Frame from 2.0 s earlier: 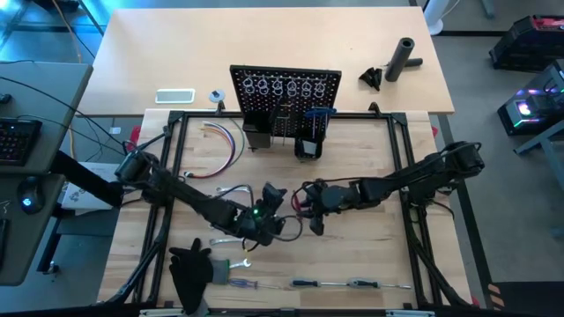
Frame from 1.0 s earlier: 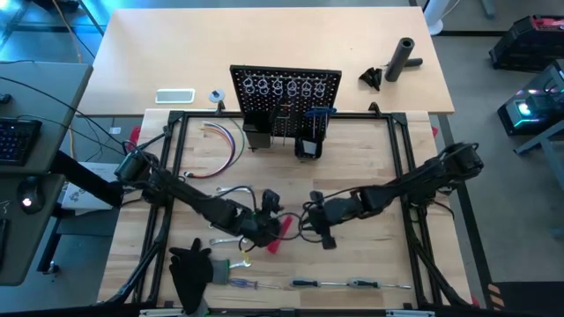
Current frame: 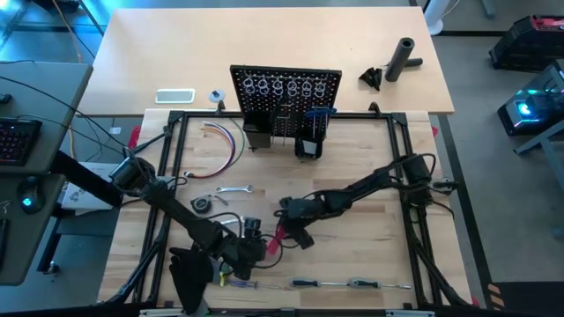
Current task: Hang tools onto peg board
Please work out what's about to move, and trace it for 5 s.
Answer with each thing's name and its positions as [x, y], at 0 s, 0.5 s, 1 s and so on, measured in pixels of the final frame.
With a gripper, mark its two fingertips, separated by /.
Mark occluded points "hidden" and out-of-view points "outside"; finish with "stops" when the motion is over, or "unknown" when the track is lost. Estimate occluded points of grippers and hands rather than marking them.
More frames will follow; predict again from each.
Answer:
red utility knife: [278, 239] [275, 236] [287, 221] [297, 206] [298, 189] [293, 184] [289, 183] [289, 183] [289, 183] [281, 168] [273, 151]
robot's left gripper: [266, 241]/[264, 254] [266, 237]/[265, 250] [278, 222]/[280, 234] [275, 193]/[279, 202] [276, 179]/[280, 188] [277, 174]/[281, 182] [281, 174]/[284, 181] [283, 178]/[284, 181] [284, 179]/[285, 182] [277, 168]/[278, 172] [273, 140]/[275, 143]
robot's right gripper: [283, 238]/[278, 226] [287, 235]/[285, 229] [299, 233]/[298, 227] [305, 206]/[306, 199] [304, 191]/[306, 185] [301, 188]/[304, 183] [295, 188]/[298, 182] [296, 187]/[299, 181] [298, 186]/[301, 182] [306, 190]/[311, 181] [319, 197]/[323, 188]

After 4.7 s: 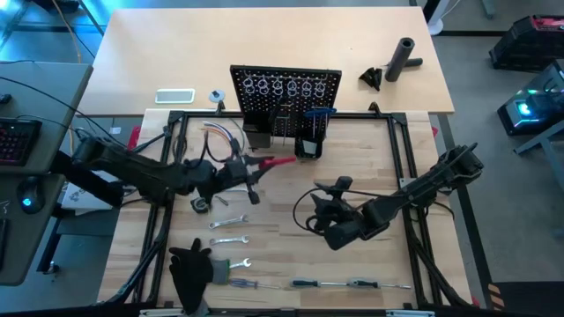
red utility knife: [278, 162] [269, 144] [261, 127] hidden hidden hidden hidden [262, 130] stops
robot's left gripper: [275, 159]/[276, 162] [271, 130]/[272, 133] [262, 115]/[263, 118] [265, 116]/[266, 119] [266, 119]/[267, 123] [265, 115]/[270, 126] [272, 132]/[276, 146] [267, 177]/[267, 191] [261, 202]/[259, 216] [250, 221]/[248, 235] [242, 239]/[240, 253]
robot's right gripper: [311, 193]/[316, 184] [321, 198]/[326, 189] [321, 199]/[326, 190] [320, 199]/[325, 190] [320, 200]/[325, 191] [320, 200]/[325, 191] [321, 200]/[325, 191] [322, 201]/[326, 192] [320, 207]/[324, 198] [312, 240]/[312, 229] [304, 282]/[301, 271]

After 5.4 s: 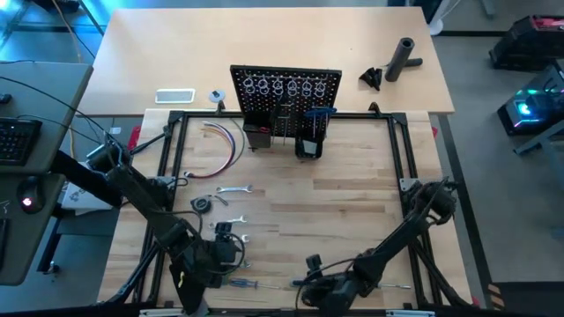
black and green screwdriver: [317, 284] [316, 282] hidden hidden hidden hidden hidden [293, 194] [297, 160] [302, 127] [298, 130]
robot's left gripper: [241, 252]/[239, 265] [245, 256]/[243, 269] [251, 251]/[248, 264] [251, 250]/[249, 263] [251, 250]/[249, 263] [254, 242]/[253, 255] [261, 223]/[262, 233] [276, 203]/[276, 213] [292, 183]/[291, 193] [296, 159]/[297, 169] [277, 131]/[280, 143]
robot's right gripper: [301, 295]/[298, 284] [303, 286]/[302, 276] [298, 275]/[297, 265] [297, 271]/[297, 260] [294, 266]/[294, 256] [290, 262]/[290, 254] [285, 236]/[286, 228] [286, 185]/[288, 176] [292, 155]/[294, 144] [301, 122]/[301, 111] [297, 131]/[296, 120]

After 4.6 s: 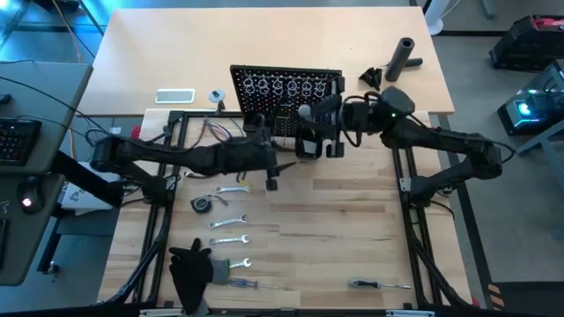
black and green screwdriver: [303, 121] [296, 133] [289, 142] [281, 148] [280, 148] [280, 148] [272, 144] [259, 119] [244, 80] [244, 63] [246, 64]
robot's left gripper: [295, 152]/[296, 163] [275, 131]/[278, 144] [276, 135]/[278, 155] [280, 131]/[283, 150] [285, 136]/[286, 150] [286, 140]/[286, 150] [278, 134]/[278, 144] [252, 113]/[254, 124] [237, 63]/[242, 73] [241, 42]/[246, 52] [242, 44]/[247, 53]
robot's right gripper: [302, 121]/[302, 110] [297, 134]/[296, 123] [288, 145]/[286, 135] [281, 151]/[279, 141] [280, 151]/[278, 141] [280, 150]/[278, 140] [281, 141]/[281, 126] [292, 141]/[291, 126] [293, 150]/[292, 136] [295, 153]/[293, 140] [296, 155]/[294, 142]

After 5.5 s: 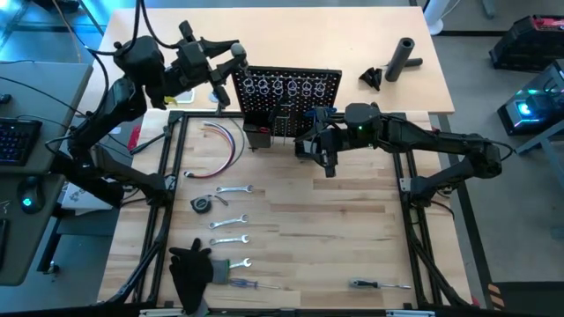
robot's left gripper: [240, 43]/[245, 53] [237, 43]/[242, 53] [245, 48]/[250, 57] [248, 43]/[253, 50] [251, 46]/[257, 54] [240, 48]/[248, 60] [218, 50]/[228, 66] [207, 104]/[215, 118] [228, 175]/[231, 189] [240, 228]/[237, 243] [237, 268]/[232, 283]
robot's right gripper: [296, 155]/[294, 142] [296, 156]/[294, 142] [296, 155]/[294, 142] [297, 157]/[295, 144] [298, 158]/[296, 145] [298, 158]/[296, 146] [299, 159]/[296, 146] [301, 162]/[298, 149] [309, 196]/[302, 185] [300, 236]/[293, 227] [296, 253]/[290, 242]

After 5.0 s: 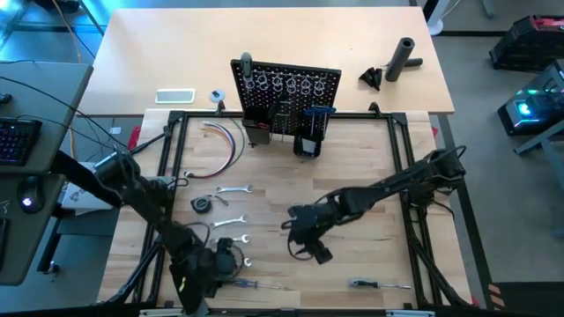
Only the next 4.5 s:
blue-handled screwdriver: [252, 284] [252, 284] [253, 284] [260, 267] [268, 251] [272, 247] [274, 246] [275, 245] [276, 239] [276, 233]
robot's left gripper: [237, 268]/[232, 283] [237, 273]/[234, 288] [237, 276]/[236, 282] [245, 260]/[244, 266] [260, 241]/[258, 246] [267, 236]/[264, 240] [266, 237]/[263, 241] [266, 230]/[261, 238] [255, 207]/[255, 223] [266, 211]/[268, 228]
robot's right gripper: [296, 253]/[290, 242] [291, 260]/[286, 248] [291, 264]/[286, 252] [275, 267]/[271, 254] [267, 253]/[266, 241] [264, 249]/[264, 239] [264, 249]/[263, 242] [264, 246]/[264, 241] [267, 242]/[266, 236] [264, 232]/[264, 225]

